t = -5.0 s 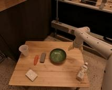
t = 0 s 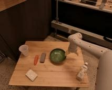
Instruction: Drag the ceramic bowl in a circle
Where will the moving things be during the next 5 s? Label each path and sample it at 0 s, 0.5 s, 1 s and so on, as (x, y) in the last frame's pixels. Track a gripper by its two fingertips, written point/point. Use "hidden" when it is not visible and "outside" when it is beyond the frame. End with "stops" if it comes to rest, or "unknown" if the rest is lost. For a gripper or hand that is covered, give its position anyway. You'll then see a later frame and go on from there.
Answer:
green ceramic bowl: (58, 56) (57, 57) (57, 57) (56, 58) (56, 59) (55, 60) (54, 60) (54, 61) (53, 62) (53, 62) (52, 63)
robot's right gripper: (76, 55)/(65, 56) (74, 56)/(64, 57) (74, 56)/(63, 58) (73, 57)/(63, 59) (70, 58)/(64, 59) (68, 59)/(67, 59) (70, 62)/(69, 62) (67, 63)/(66, 63) (64, 63)/(63, 64) (60, 64)/(60, 64) (59, 59)/(59, 60)

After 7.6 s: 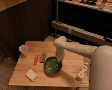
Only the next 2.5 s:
green ceramic bowl: (53, 66) (56, 64) (57, 64) (57, 61) (59, 54) (62, 51)
robot's right gripper: (60, 62)/(59, 62) (63, 60)/(63, 60) (64, 61)/(64, 61) (63, 58)/(63, 59) (66, 51)/(65, 51) (70, 50)/(69, 50)

